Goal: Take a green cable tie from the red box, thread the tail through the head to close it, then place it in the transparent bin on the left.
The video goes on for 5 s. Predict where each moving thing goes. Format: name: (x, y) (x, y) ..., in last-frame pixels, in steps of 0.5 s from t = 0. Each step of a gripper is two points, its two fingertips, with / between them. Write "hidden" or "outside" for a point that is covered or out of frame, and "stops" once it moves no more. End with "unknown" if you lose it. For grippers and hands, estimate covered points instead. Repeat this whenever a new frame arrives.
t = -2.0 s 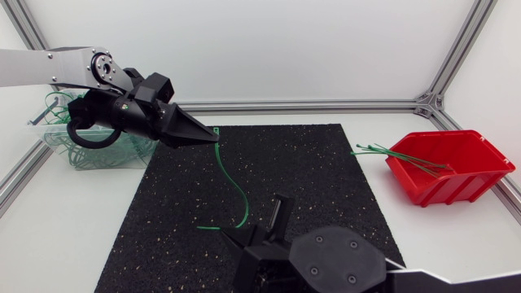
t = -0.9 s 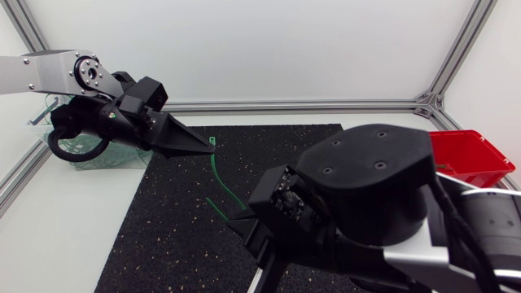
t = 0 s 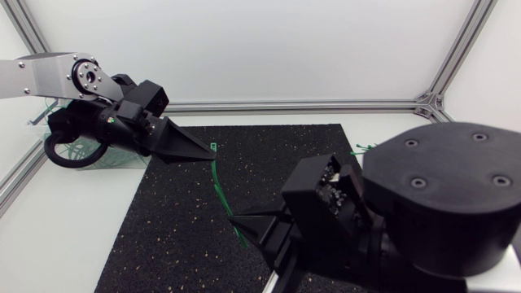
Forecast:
green cable tie: (227, 203) (221, 195) (215, 189) (210, 193) (216, 202) (220, 203) (222, 202) (217, 195) (221, 190) (219, 193) (217, 197)
robot's left gripper: (215, 161)/(215, 161) (214, 162)/(214, 162) (211, 159)/(211, 159) (213, 172)/(213, 172) (219, 175)/(219, 175) (223, 175)/(223, 175) (225, 170)/(225, 170) (229, 169)/(229, 169) (225, 156)/(225, 156) (230, 153)/(230, 153) (221, 141)/(221, 141)
robot's right gripper: (227, 221)/(227, 221) (218, 190)/(218, 190) (208, 181)/(208, 181) (197, 186)/(197, 186) (204, 202)/(204, 202) (211, 213)/(211, 213) (209, 212)/(209, 212) (197, 194)/(197, 194) (205, 175)/(205, 175) (195, 166)/(195, 166) (179, 164)/(179, 164)

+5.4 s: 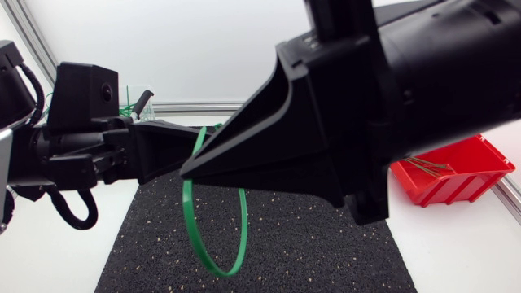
robot's left gripper: (231, 146)/(231, 146) (226, 137)/(226, 137) (223, 133)/(223, 133) (224, 139)/(224, 139) (224, 141)/(224, 141) (219, 144)/(219, 144) (220, 146)/(220, 146) (219, 150)/(219, 150) stops
robot's right gripper: (175, 176)/(175, 176) (181, 186)/(181, 186) (184, 185)/(184, 185) (172, 173)/(172, 173) (176, 168)/(176, 168) (178, 161)/(178, 161) (187, 168)/(187, 168) (190, 126)/(190, 126) (197, 127)/(197, 127) stops

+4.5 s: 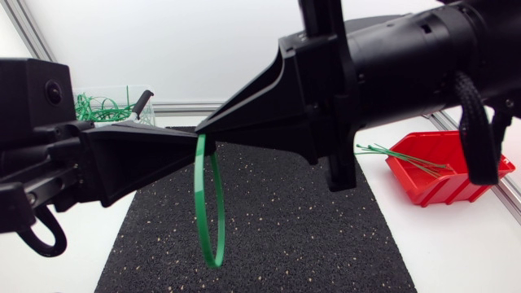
green cable tie: (209, 197) (209, 196) (208, 199) (210, 198) (211, 197) (212, 195) (213, 196) (212, 195) (210, 194) (200, 172) (159, 126)
robot's left gripper: (218, 149)/(218, 149) (218, 150)/(218, 150) (217, 153)/(217, 153) (218, 152)/(218, 152) (218, 152)/(218, 152) (220, 153)/(220, 153) (221, 153)/(221, 153) (222, 159)/(222, 159) (222, 168)/(222, 169) (209, 149)/(209, 149) (159, 118)/(159, 118)
robot's right gripper: (196, 131)/(196, 131) (197, 130)/(197, 130) (190, 131)/(200, 145) (197, 121)/(217, 153) (205, 116)/(222, 145) (191, 112)/(206, 135) (196, 125)/(199, 129) (199, 127)/(199, 127) (203, 138)/(203, 138) (208, 116)/(243, 154) (279, 127)/(317, 137)

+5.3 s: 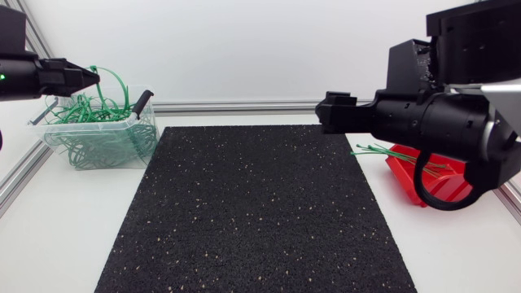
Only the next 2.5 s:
green cable tie: (111, 91) (113, 94) (119, 100) (128, 107) stops
robot's left gripper: (99, 79)/(100, 79) (71, 44)/(72, 44) (82, 65)/(112, 69) (51, 72)/(95, 79) (50, 107)/(97, 115) (48, 137)/(97, 144)
robot's right gripper: (312, 109)/(353, 111) (352, 84)/(398, 81) (379, 73)/(428, 71) (422, 79)/(473, 80) (437, 104)/(489, 105) (423, 149)/(470, 148)

